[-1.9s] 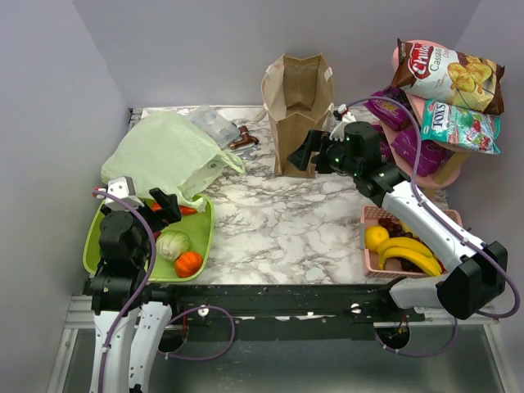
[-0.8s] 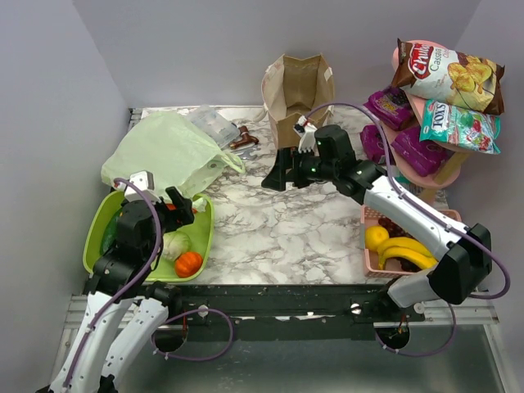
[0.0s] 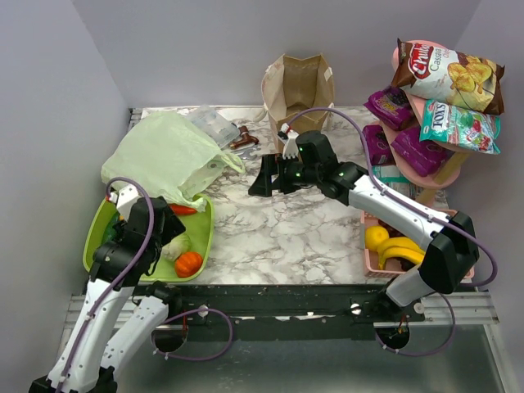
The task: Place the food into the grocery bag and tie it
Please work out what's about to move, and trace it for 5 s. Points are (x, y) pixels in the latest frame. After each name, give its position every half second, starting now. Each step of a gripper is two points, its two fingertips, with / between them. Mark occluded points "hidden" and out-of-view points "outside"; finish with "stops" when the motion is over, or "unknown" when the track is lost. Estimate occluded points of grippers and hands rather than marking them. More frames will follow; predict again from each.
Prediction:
green cabbage: (173, 245) (173, 245) (173, 245) (174, 243) (174, 241) (167, 236) (163, 218) (187, 183) (207, 157) (216, 149) (221, 145)
orange-red ribbed tomato: (188, 264) (188, 264) (188, 264) (189, 262) (190, 262) (189, 262) (180, 252) (178, 249) (177, 249) stops
robot's left gripper: (150, 236)/(176, 220) (157, 259)/(177, 233) (153, 260)/(170, 233) (159, 253)/(175, 228) (165, 243)/(171, 234) (154, 235)/(161, 225) (135, 222)/(144, 213) (181, 182)/(187, 177) (195, 154)/(199, 149) (203, 143)/(206, 138) (210, 144)/(212, 139)
robot's right gripper: (249, 192)/(270, 187) (251, 195)/(271, 191) (251, 196)/(272, 191) (251, 196)/(272, 191) (252, 197)/(273, 192) (249, 190)/(269, 185) (243, 171)/(259, 169) (241, 158)/(253, 167) (234, 151)/(242, 165) (231, 137)/(235, 153) (232, 134)/(233, 149)

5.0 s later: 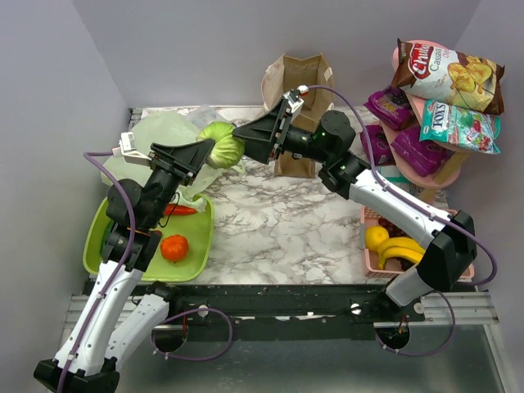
green cabbage: (221, 145) (223, 149) (229, 154) (247, 171) (261, 190) (262, 192) (263, 192) (258, 178) (254, 163) (254, 166) (255, 173)
light green plastic bag: (168, 159) (168, 159) (168, 159) (168, 159) (168, 159) (168, 159) (167, 159) (183, 163) (213, 169) (237, 178) (240, 180)
robot's left gripper: (210, 144)/(212, 139) (213, 144)/(215, 139) (200, 153)/(219, 142) (178, 166)/(209, 162) (177, 167)/(203, 175) (177, 171)/(193, 178) (185, 171)/(185, 171) (200, 145)/(200, 145) (223, 148)/(223, 148) (235, 161)/(235, 161) (243, 156)/(243, 156)
robot's right gripper: (232, 134)/(233, 150) (234, 141)/(234, 146) (235, 150)/(237, 153) (252, 166)/(256, 167) (267, 187)/(272, 188) (268, 188)/(272, 189) (268, 188)/(273, 189) (263, 169)/(267, 170) (259, 157)/(264, 158) (259, 163)/(264, 164) (259, 170)/(264, 171)

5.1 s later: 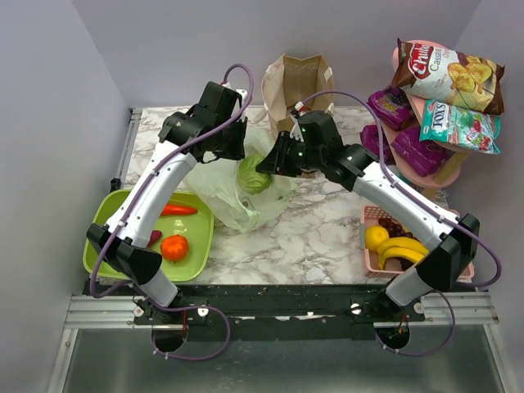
green cabbage: (255, 174) (251, 183) (274, 194) (282, 199) (282, 201) (282, 201) (282, 201) (282, 201) (282, 201) hidden (284, 201)
robot's left gripper: (243, 155)/(244, 155) (244, 155)/(244, 155) (245, 156)/(246, 156) (244, 172)/(244, 172) (237, 169)/(242, 170) (213, 168)/(244, 173) (163, 194)/(198, 191) (132, 222)/(166, 211) (128, 232)/(160, 220) (120, 235)/(149, 221) (114, 236)/(143, 220)
robot's right gripper: (259, 169)/(264, 171) (245, 156)/(266, 162) (247, 153)/(269, 159) (256, 160)/(278, 163) (258, 170)/(278, 169) (255, 176)/(274, 173) (214, 217)/(233, 203) (194, 231)/(215, 217) (183, 232)/(206, 223) (176, 233)/(201, 228) (172, 229)/(199, 228)

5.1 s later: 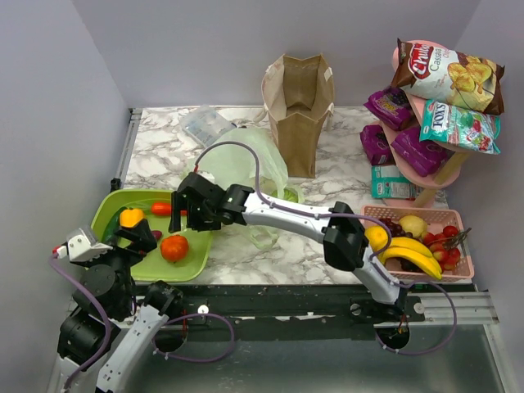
orange-red ribbed tomato: (174, 248) (174, 248) (176, 250) (174, 239) (171, 228) (169, 218) (219, 201) (267, 202) (273, 205) (260, 206) (251, 202)
robot's right gripper: (170, 231)/(198, 230) (168, 241)/(195, 240) (164, 244)/(191, 243) (170, 252)/(191, 249) (166, 247)/(188, 244) (154, 214)/(178, 210) (209, 188)/(234, 183) (260, 193)/(285, 188) (264, 197)/(289, 191) (246, 199)/(269, 193) (243, 185)/(268, 181)

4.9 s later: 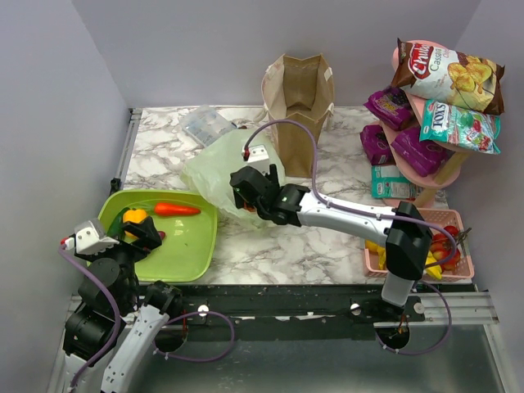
orange-red ribbed tomato: (251, 201) (249, 202) hidden hidden hidden hidden hidden hidden hidden hidden (239, 202)
robot's left gripper: (117, 232)/(148, 217) (117, 232)/(147, 217) (121, 230)/(153, 217) (164, 214)/(192, 211) (213, 227)/(231, 231) (247, 234)/(265, 239) (265, 233)/(283, 239) (271, 229)/(285, 234) (283, 233)/(285, 234) (279, 231)/(279, 231) (255, 227)/(255, 227)
robot's right gripper: (241, 192)/(264, 187) (241, 184)/(269, 179) (252, 183)/(281, 175) (277, 197)/(307, 187) (275, 211)/(303, 200) (270, 213)/(295, 202) (272, 209)/(293, 201) (272, 206)/(289, 199) (274, 205)/(288, 200) (277, 204)/(286, 201) (281, 191)/(282, 191)

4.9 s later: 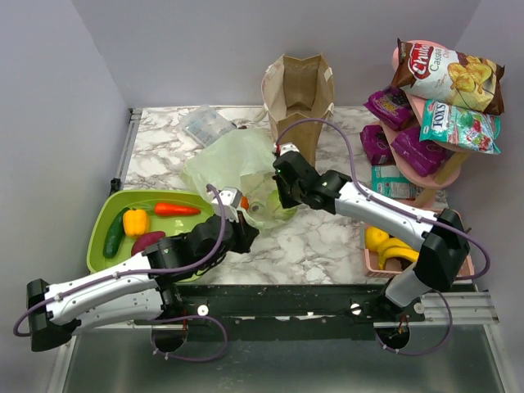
green cabbage: (281, 205) (252, 197) (252, 200) (252, 202) (250, 204) (250, 205) (250, 205) hidden (250, 205) stops
light green plastic bag: (239, 179) (247, 174) (246, 179) (248, 183) stops
robot's left gripper: (257, 230)/(257, 230) (236, 199)/(236, 199) (240, 219)/(240, 219) (247, 224)/(247, 224) (240, 224)/(245, 225) (226, 224)/(250, 231) (235, 209)/(261, 223) (302, 206)/(325, 232) (372, 211)/(387, 240) (393, 225)/(398, 257) (394, 227)/(399, 256)
robot's right gripper: (283, 197)/(283, 197) (277, 143)/(278, 143) (297, 182)/(297, 182) (298, 175)/(330, 170) (348, 187)/(381, 194) (364, 200)/(398, 212) (358, 186)/(393, 195) (384, 115)/(417, 126) (420, 95)/(448, 105) (411, 101)/(440, 109) (402, 109)/(431, 115)

